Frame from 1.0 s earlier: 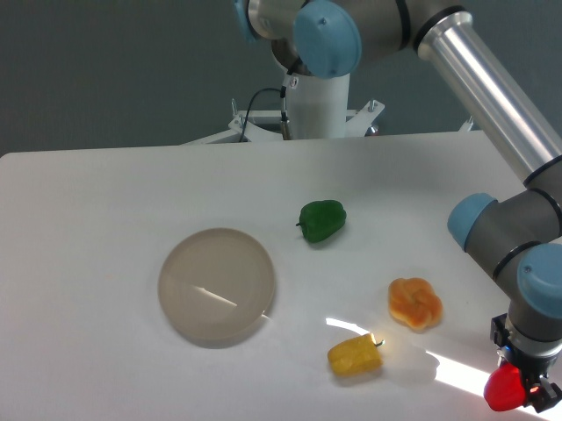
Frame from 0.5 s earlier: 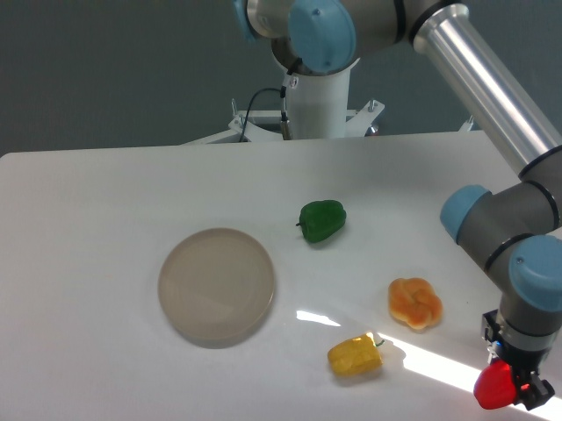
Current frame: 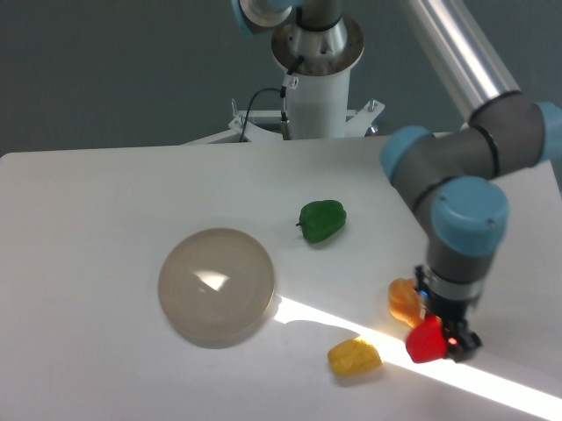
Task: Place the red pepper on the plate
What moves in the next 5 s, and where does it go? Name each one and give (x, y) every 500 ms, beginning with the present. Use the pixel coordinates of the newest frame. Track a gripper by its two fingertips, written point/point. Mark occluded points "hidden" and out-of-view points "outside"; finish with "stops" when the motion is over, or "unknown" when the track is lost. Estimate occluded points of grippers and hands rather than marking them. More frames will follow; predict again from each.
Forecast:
red pepper: (428, 339) (331, 289) (264, 280) (232, 278) (214, 277) (215, 278) (217, 275) (220, 273) (222, 272) (225, 271) (227, 270)
gripper: (452, 351)/(441, 332) (350, 292)/(340, 276) (262, 280)/(252, 265) (236, 279)/(225, 266) (226, 279)/(215, 266) (229, 280)/(218, 267) (232, 277)/(222, 264) (232, 275)/(222, 262) (232, 276)/(222, 261) (239, 273)/(228, 258) (241, 273)/(229, 256)

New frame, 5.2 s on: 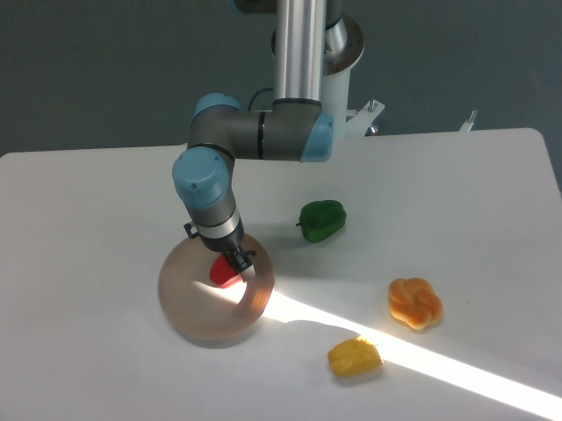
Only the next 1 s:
gripper: (244, 276)/(225, 250) (245, 278)/(221, 245) (296, 279)/(269, 241)

